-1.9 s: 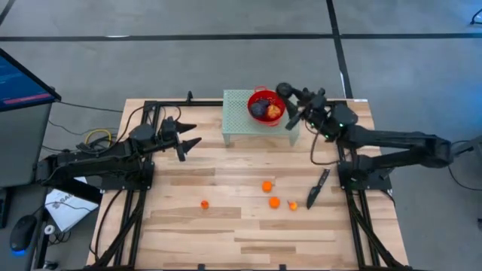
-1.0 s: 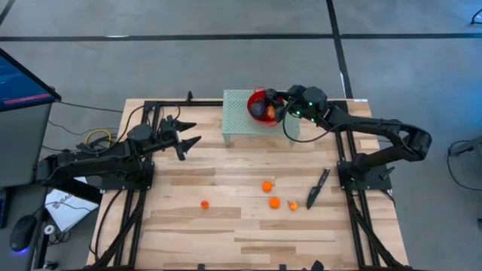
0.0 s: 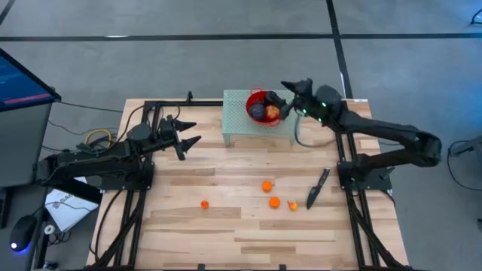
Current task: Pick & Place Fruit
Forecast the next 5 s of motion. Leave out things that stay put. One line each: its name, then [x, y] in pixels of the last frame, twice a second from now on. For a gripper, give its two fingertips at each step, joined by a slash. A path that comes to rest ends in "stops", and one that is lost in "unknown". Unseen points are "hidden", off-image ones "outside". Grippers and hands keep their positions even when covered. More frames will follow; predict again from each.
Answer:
small orange pear: [293, 205] [293, 205] [293, 205] [293, 206] [293, 207] [294, 208] hidden hidden hidden [304, 201] [304, 200]
robot's right gripper: [269, 95]/[280, 84] [266, 184]/[267, 171] [283, 206]/[289, 196] [285, 209]/[289, 203] [288, 206]/[289, 204] [287, 199]/[287, 198] [288, 220]/[282, 212] [293, 219]/[288, 213] [295, 213]/[291, 209] [289, 207]/[289, 198] [290, 201]/[292, 193]

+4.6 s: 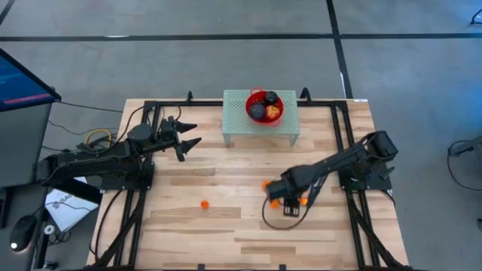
small orange pear: [304, 201] [304, 200] [304, 200] [304, 199] [296, 194] [266, 166] [272, 132] [278, 104] stops
robot's right gripper: [290, 203]/[291, 193] [291, 200]/[293, 193] [298, 202]/[299, 197] [298, 199]/[298, 199] [290, 191]/[290, 191] [261, 153]/[261, 153] [282, 101]/[282, 101] [283, 96]/[283, 96] [282, 100]/[282, 100] [280, 100]/[283, 99] [279, 98]/[286, 95]

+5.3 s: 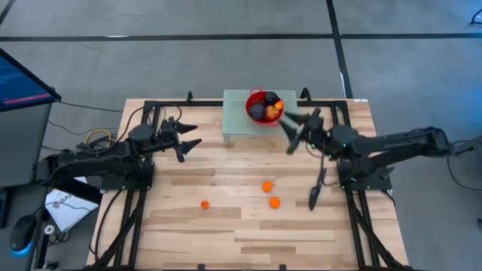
small orange peach: [205, 205] [205, 205] [205, 205] [205, 205] [205, 205] [205, 205] [205, 205] [217, 175] [239, 134] [258, 99] [259, 97]
robot's left gripper: [198, 127]/[202, 139] [201, 143]/[201, 156] [197, 188]/[190, 201] [206, 201]/[200, 210] [206, 202]/[201, 208] [206, 203]/[203, 207] [204, 205]/[203, 206] [212, 183]/[212, 183] [246, 110]/[246, 110] [255, 97]/[255, 97] [254, 94]/[255, 97]
robot's right gripper: [279, 119]/[284, 112] [264, 165]/[267, 158] [257, 155]/[261, 149] [257, 153]/[260, 148] [256, 154]/[260, 149] [256, 154]/[259, 150] [256, 155]/[259, 151] [264, 156]/[266, 151] [270, 162]/[273, 157] [267, 164]/[270, 160] [267, 164]/[269, 160]

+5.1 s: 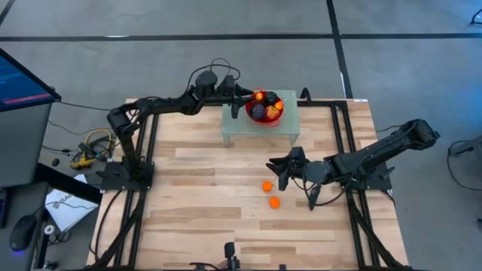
orange mandarin: [267, 186] [267, 186] hidden hidden [291, 166] [293, 164] [292, 163] [273, 152] [263, 103] [256, 97] [253, 99]
robot's left gripper: [254, 94]/[255, 99] [228, 101]/[228, 109] [208, 128]/[209, 132] stops
robot's right gripper: [267, 164]/[269, 160] [267, 197]/[267, 190] [266, 195]/[267, 181] [278, 179]/[281, 166] [288, 168]/[293, 156] [288, 170]/[293, 158] [292, 167]/[295, 161] [270, 162]/[272, 155] [258, 103]/[263, 98] [252, 100]/[258, 94] [252, 95]/[259, 86]

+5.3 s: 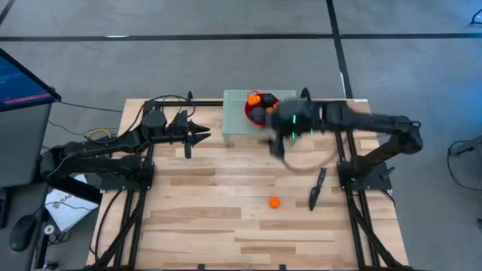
orange mandarin: [274, 202] [274, 202] [274, 202] hidden hidden [255, 137] [235, 148] [231, 151] [231, 151] [229, 151] [227, 151]
robot's right gripper: [257, 138]/[260, 125] [273, 201]/[273, 187] [272, 207]/[270, 195] [274, 207]/[273, 196] [268, 199]/[268, 190] [267, 116]/[274, 110] [265, 123]/[270, 117] [245, 180]/[247, 173] [232, 159]/[242, 148] [226, 164]/[234, 155] [226, 166]/[233, 156]

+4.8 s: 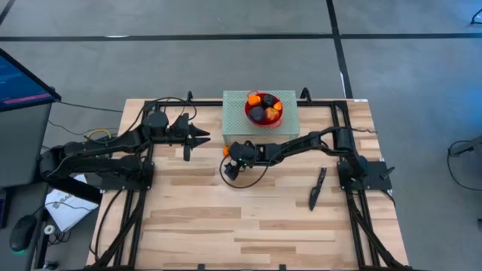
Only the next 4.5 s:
orange mandarin: [227, 151] [227, 151] [227, 151] [227, 151] [227, 151] [227, 151] [226, 157] [236, 161] [252, 141] [268, 109]
robot's right gripper: [225, 165]/[232, 155] [227, 168]/[234, 157] [225, 169]/[233, 158] [227, 167]/[238, 159] [226, 155]/[237, 148] [220, 155]/[230, 148] [221, 157]/[227, 153] [227, 173]/[232, 165] [260, 130]/[267, 122] [267, 107]/[274, 101]

